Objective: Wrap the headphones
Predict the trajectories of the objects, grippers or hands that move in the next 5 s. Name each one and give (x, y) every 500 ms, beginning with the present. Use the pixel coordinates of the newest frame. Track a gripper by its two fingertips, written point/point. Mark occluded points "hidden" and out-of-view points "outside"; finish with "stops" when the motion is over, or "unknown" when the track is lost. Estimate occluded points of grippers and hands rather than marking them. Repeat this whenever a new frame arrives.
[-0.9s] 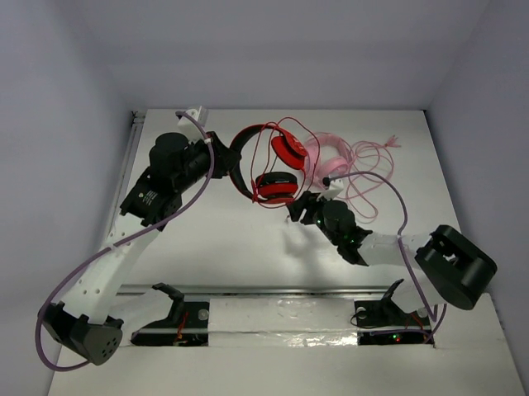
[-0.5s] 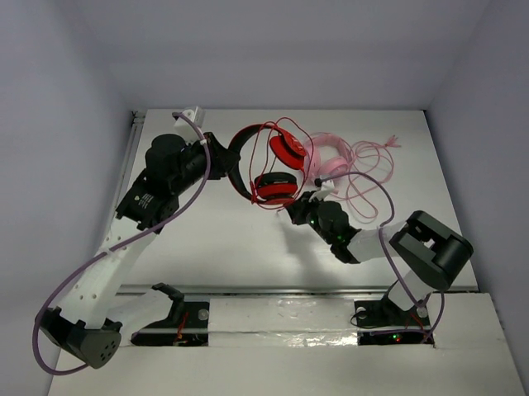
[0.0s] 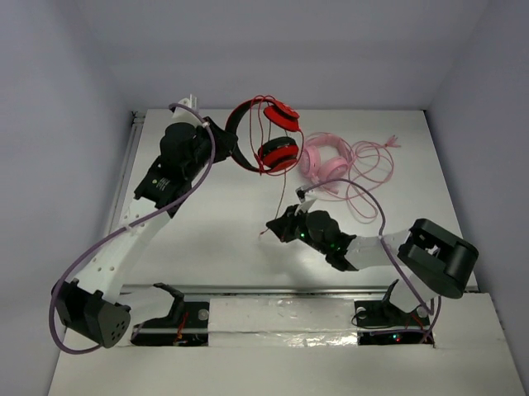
red and black headphones with cable: (264, 136) (254, 137) (266, 178) (285, 220) (292, 233) (296, 235) (300, 244) (299, 244) (287, 226) (272, 202) (268, 205)
robot's left gripper: (233, 137)/(236, 136) (220, 141)/(223, 139) (230, 178)/(234, 177) (248, 215)/(252, 215) (257, 232)/(260, 232) (264, 235)/(267, 235) (268, 239)/(271, 239) (268, 238)/(271, 238) (251, 222)/(255, 222) (237, 203)/(241, 202) (233, 205)/(247, 203)
robot's right gripper: (267, 222)/(267, 222) (253, 244)/(253, 244) (259, 245)/(259, 245) (269, 227)/(269, 227) (288, 204)/(288, 204) (296, 189)/(296, 189) (300, 177)/(304, 180) (304, 175)/(309, 177) (313, 175)/(322, 177) (308, 188)/(331, 191) (316, 191)/(339, 194)

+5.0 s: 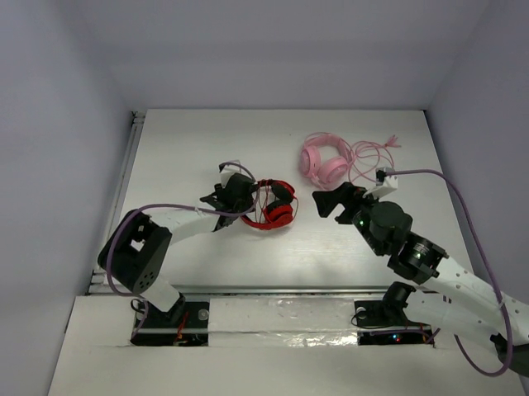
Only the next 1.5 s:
robot's left gripper: (233, 205)/(247, 203) (211, 211)/(242, 205) (195, 192)/(227, 185) (190, 176)/(222, 171)
robot's right gripper: (316, 191)/(339, 194) (323, 184)/(347, 187) (357, 171)/(379, 172) (366, 168)/(388, 170)

